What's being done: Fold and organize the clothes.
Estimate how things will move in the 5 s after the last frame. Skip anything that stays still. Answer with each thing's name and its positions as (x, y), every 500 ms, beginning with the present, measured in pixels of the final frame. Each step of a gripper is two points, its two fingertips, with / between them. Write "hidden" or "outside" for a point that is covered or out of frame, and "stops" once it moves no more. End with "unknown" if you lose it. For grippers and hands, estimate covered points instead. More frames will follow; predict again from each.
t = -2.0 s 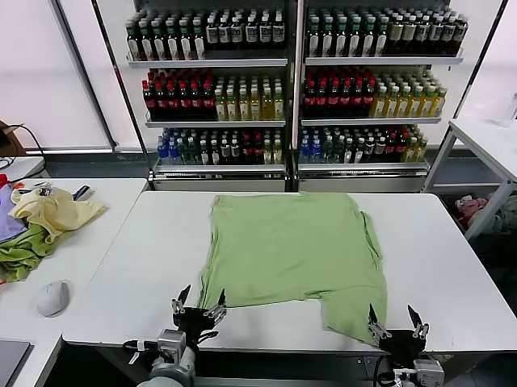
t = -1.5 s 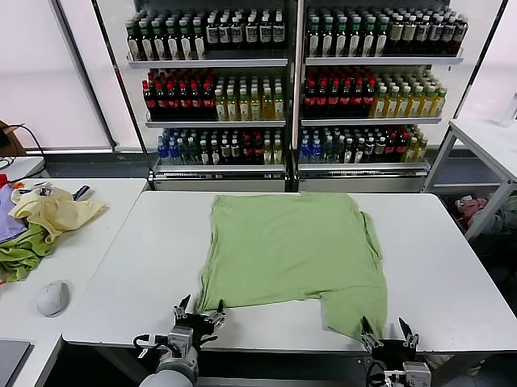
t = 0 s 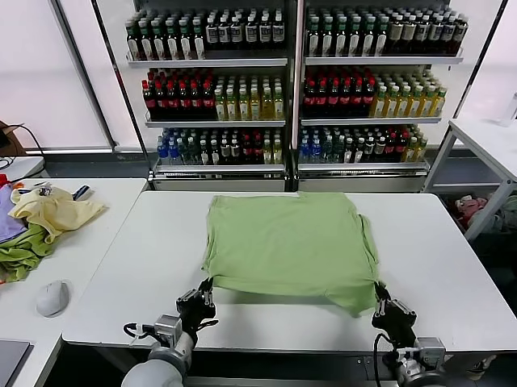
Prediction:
green shirt: (292, 246) (291, 236) (290, 234) (289, 234) (289, 234) (290, 234) (290, 234) (291, 236) (291, 247) (292, 263) (292, 272)
robot's left gripper: (212, 277)/(214, 277) (215, 257)/(217, 258) (215, 250)/(217, 250) (213, 250)/(220, 251) (198, 255)/(222, 257) (197, 257)/(225, 259) (206, 256)/(217, 257) (210, 260)/(212, 260) (203, 274)/(205, 274) (199, 299)/(201, 299) (183, 287)/(198, 289)
robot's right gripper: (378, 275)/(376, 275) (377, 248)/(374, 248) (364, 240)/(362, 240) (359, 240)/(350, 241) (389, 243)/(361, 245) (383, 258)/(358, 258) (371, 264)/(364, 264) (370, 267)/(367, 267) (374, 278)/(371, 278) (384, 301)/(379, 302) (403, 271)/(376, 273)

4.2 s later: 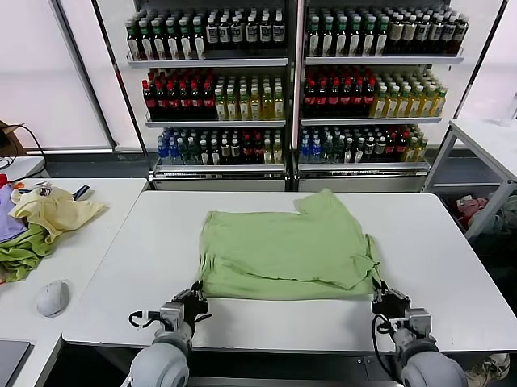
green shirt: (291, 252) (292, 271) (292, 273) (292, 274) (292, 274) (292, 274) (292, 274) (289, 274) (286, 273) (287, 276) (289, 284)
robot's left gripper: (202, 283)/(204, 283) (194, 300)/(198, 301) (180, 276)/(203, 278) (183, 248)/(213, 249) (189, 229)/(217, 230) (194, 229)/(221, 229) (202, 232)/(223, 233) (210, 235)/(216, 235) (209, 229)/(211, 229) (213, 235)/(215, 235) (208, 259)/(210, 259)
robot's right gripper: (377, 289)/(374, 289) (393, 293)/(380, 294) (401, 255)/(368, 258) (372, 221)/(342, 224) (363, 205)/(336, 206) (353, 212)/(328, 212) (345, 221)/(327, 221) (337, 225)/(332, 225) (341, 217)/(339, 217) (358, 218)/(356, 217) (369, 247)/(367, 247)

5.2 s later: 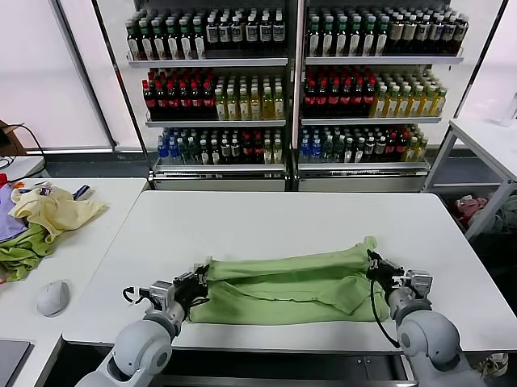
green shirt: (289, 288) (289, 289) (287, 289) (284, 289) (254, 284) (217, 278) (216, 277) (223, 277) (227, 278) (232, 280) (233, 281)
robot's left gripper: (208, 267)/(210, 267) (197, 269)/(212, 272) (183, 277)/(214, 281) (190, 284)/(207, 286) (187, 284)/(190, 284) (133, 253)/(136, 253) (143, 229)/(146, 229) (204, 237)/(207, 237) (241, 247)/(247, 247) (247, 249)/(271, 252) (195, 253)/(225, 254)
robot's right gripper: (369, 257)/(366, 257) (378, 269)/(357, 269) (387, 277)/(355, 276) (388, 275)/(356, 274) (391, 270)/(359, 268) (392, 265)/(360, 264) (391, 268)/(359, 266) (392, 268)/(360, 266) (391, 267)/(359, 266) (390, 269)/(358, 268) (390, 271)/(358, 270)

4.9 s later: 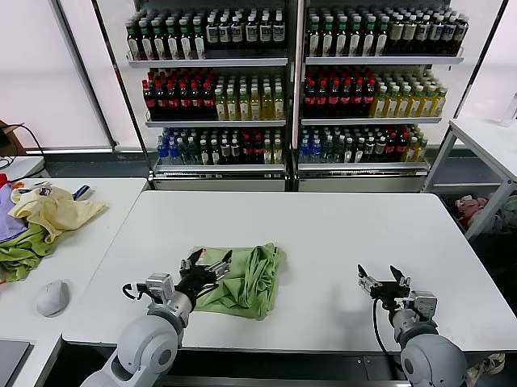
green shirt: (233, 281) (233, 281) (232, 280) (229, 280) (215, 273) (183, 257) (167, 246) (210, 258) (237, 263) stops
robot's left gripper: (203, 251)/(233, 252) (177, 264)/(208, 264) (186, 275)/(205, 274) (199, 275)/(202, 275) (177, 261)/(179, 260) (113, 221)/(115, 220) (167, 218)/(170, 218) (245, 239)/(249, 239) (274, 244)/(295, 247) (214, 236)/(247, 238) (164, 247)/(198, 246)
robot's right gripper: (389, 271)/(357, 270) (390, 272)/(358, 271) (391, 270)/(359, 270) (392, 270)/(359, 269) (391, 267)/(359, 266) (391, 264)/(359, 263) (391, 260)/(358, 259) (391, 256)/(358, 256) (384, 251)/(352, 251) (336, 251)/(306, 253) (292, 257)/(263, 259)

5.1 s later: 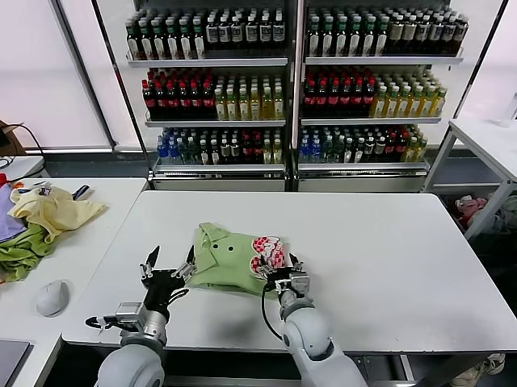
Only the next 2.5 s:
green shirt: (237, 263) (235, 260) (276, 249) (298, 244) (302, 245) (305, 246)
robot's left gripper: (159, 248)/(194, 247) (151, 253)/(187, 252) (154, 256)/(190, 255) (161, 256)/(197, 256) (167, 257)/(203, 257) (171, 256)/(208, 257)
robot's right gripper: (289, 258)/(260, 261) (278, 259)/(262, 260) (311, 237)/(309, 237) (362, 219)/(344, 223) (395, 230)/(360, 234) (402, 244)/(366, 247)

